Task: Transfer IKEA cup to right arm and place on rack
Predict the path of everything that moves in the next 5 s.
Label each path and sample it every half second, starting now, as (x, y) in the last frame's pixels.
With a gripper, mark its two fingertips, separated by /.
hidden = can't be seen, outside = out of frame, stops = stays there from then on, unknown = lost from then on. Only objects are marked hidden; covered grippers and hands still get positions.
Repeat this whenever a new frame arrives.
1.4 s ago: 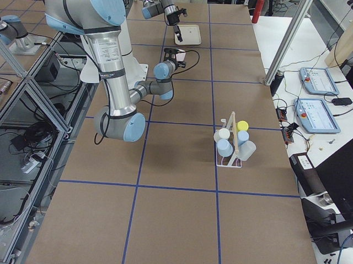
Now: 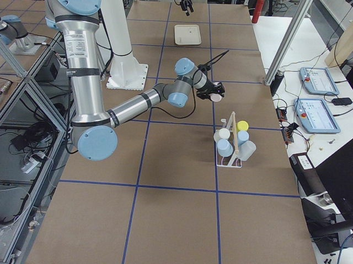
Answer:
pale pink cup: (216, 96) (220, 101) (224, 106) (226, 111) (223, 114) (223, 116) (224, 118) (224, 121) (223, 123) stops
robot's right gripper: (213, 100)/(223, 96) (226, 111)/(236, 103) (228, 115)/(237, 105) (223, 117)/(232, 107) (221, 118)/(229, 109) (221, 122)/(229, 114) (222, 124)/(230, 116) (222, 125)/(230, 116) (221, 124)/(230, 115) (222, 122)/(233, 110) (227, 124)/(240, 112)

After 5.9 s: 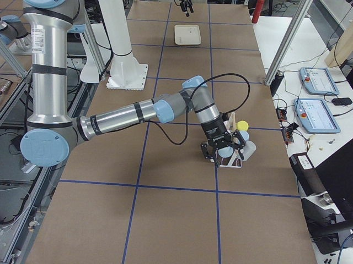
robot's left gripper: (193, 13)/(189, 17) (194, 12)/(188, 16) outside/(192, 5) outside outside outside outside outside stops
robot's right gripper: (219, 167)/(242, 161) (196, 181)/(209, 193) (180, 173)/(181, 193) (172, 172)/(169, 192) stops

